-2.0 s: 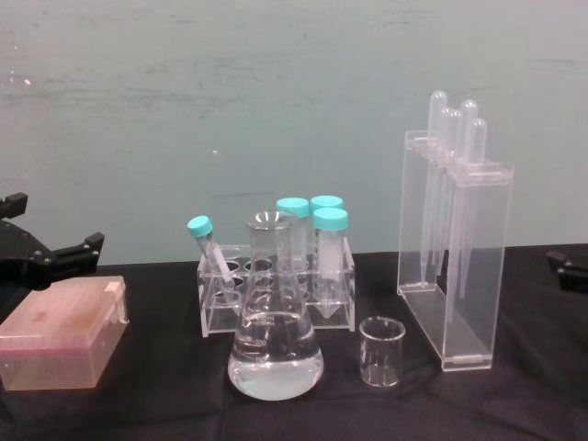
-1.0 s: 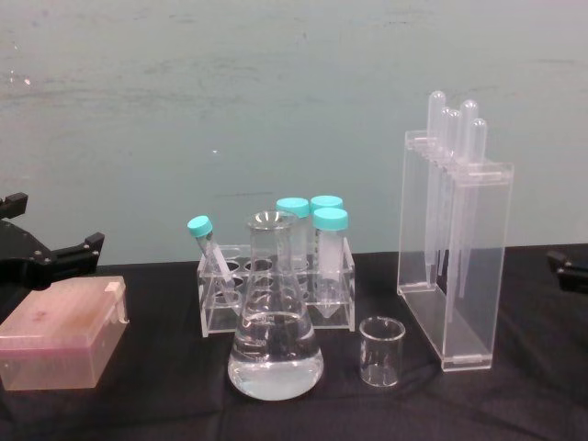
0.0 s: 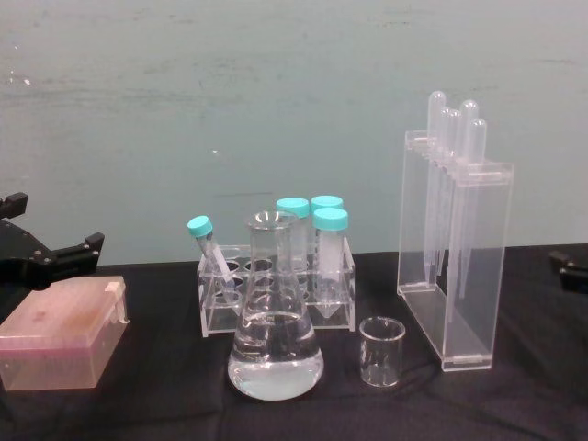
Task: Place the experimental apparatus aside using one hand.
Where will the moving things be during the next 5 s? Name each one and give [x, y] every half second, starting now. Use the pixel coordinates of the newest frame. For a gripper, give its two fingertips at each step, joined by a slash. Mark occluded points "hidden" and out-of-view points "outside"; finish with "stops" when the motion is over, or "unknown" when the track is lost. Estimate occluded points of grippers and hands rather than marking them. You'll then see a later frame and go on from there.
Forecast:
right black gripper: [555, 261]/[586, 225] [567, 238]/[586, 204] [568, 202]/[586, 170] [541, 176]/[586, 146] [497, 157]/[574, 127] [459, 131]/[541, 113] [455, 144]/[539, 131] [443, 155]/[526, 146] [441, 162]/[524, 155] [431, 170]/[513, 164] [430, 169]/[511, 164]

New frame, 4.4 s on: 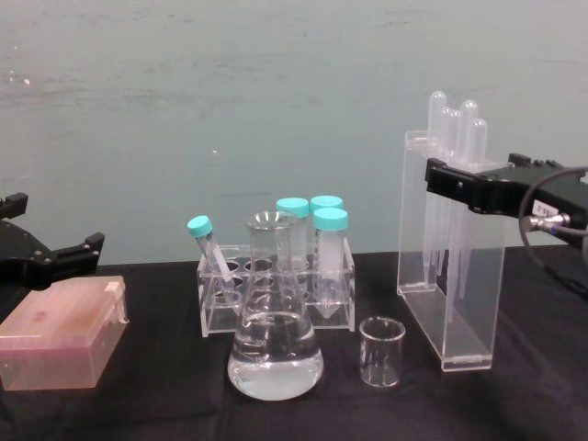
clear acrylic pipette rack: [452, 246] [452, 246] [452, 246] [452, 246] [452, 246] [452, 246] [450, 246] [446, 247] [444, 247] [448, 245] [463, 236]
right black gripper: [432, 170]/[514, 164] [430, 169]/[512, 164] [429, 169]/[510, 164] [426, 168]/[507, 164] [423, 167]/[504, 163] [423, 169]/[504, 163] [430, 168]/[497, 164] [436, 167]/[491, 164] [436, 167]/[490, 164] [438, 164]/[492, 160] [452, 155]/[507, 151]

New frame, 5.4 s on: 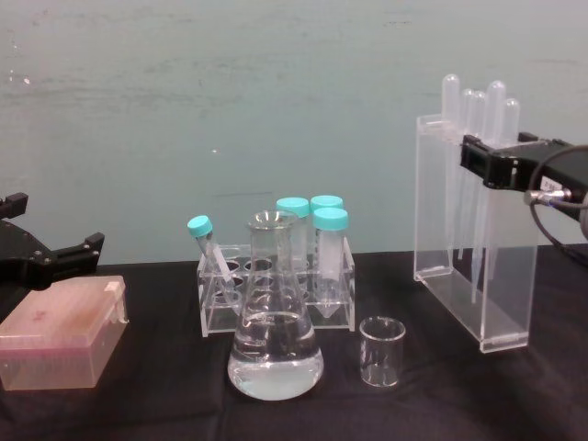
clear acrylic pipette rack: [477, 228] [509, 217] [538, 214] [554, 210] [570, 207] [580, 205] [582, 207] [582, 211] [578, 217] stops
right black gripper: [467, 147]/[522, 143] [502, 136]/[558, 133] [534, 132]/[586, 130] [559, 129]/[586, 127] [574, 127]/[586, 125] outside outside outside outside outside outside

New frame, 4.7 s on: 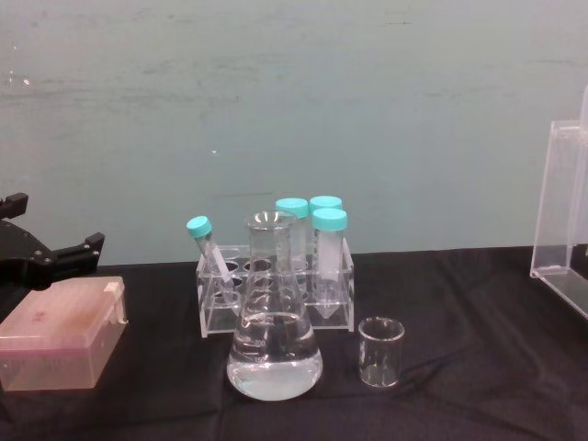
right black gripper: outside outside outside outside outside outside outside outside outside [581, 78]/[586, 62] [523, 119]/[581, 99]

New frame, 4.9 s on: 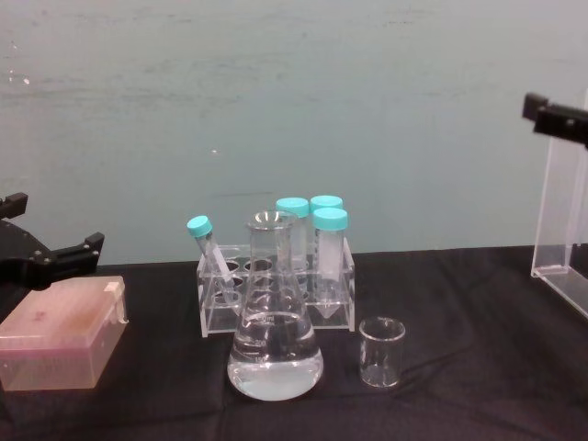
right black gripper: [529, 106]/[586, 86] [498, 172]/[554, 149] [475, 217]/[528, 189] [456, 251]/[505, 218] [431, 282]/[475, 244] [408, 303]/[448, 261] [388, 318]/[426, 272] [375, 329]/[411, 281] [367, 337]/[403, 288] [361, 345]/[395, 296] [355, 353]/[388, 303]

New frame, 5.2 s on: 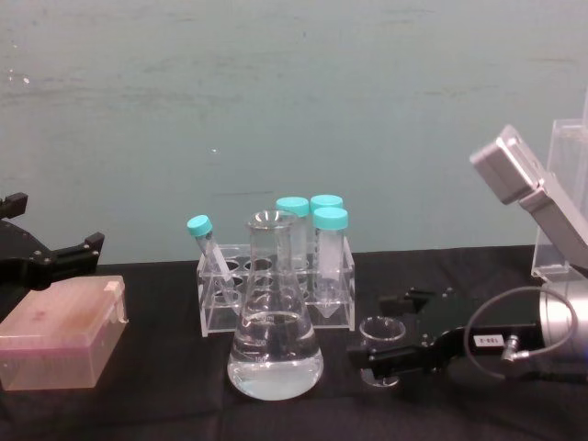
small glass beaker: [381, 352] [381, 352] [381, 352] [381, 352] [382, 350] [383, 349] [386, 345] [391, 335] [406, 315] [421, 295] [425, 279]
right black gripper: [353, 356]/[385, 306] [351, 359]/[382, 310] [351, 360]/[382, 311] [351, 360]/[382, 311] [354, 352]/[376, 317] [356, 349]/[375, 320] [358, 345]/[377, 317] [363, 335]/[383, 307] [378, 313]/[403, 288] [393, 289]/[424, 270] [400, 273]/[432, 255]

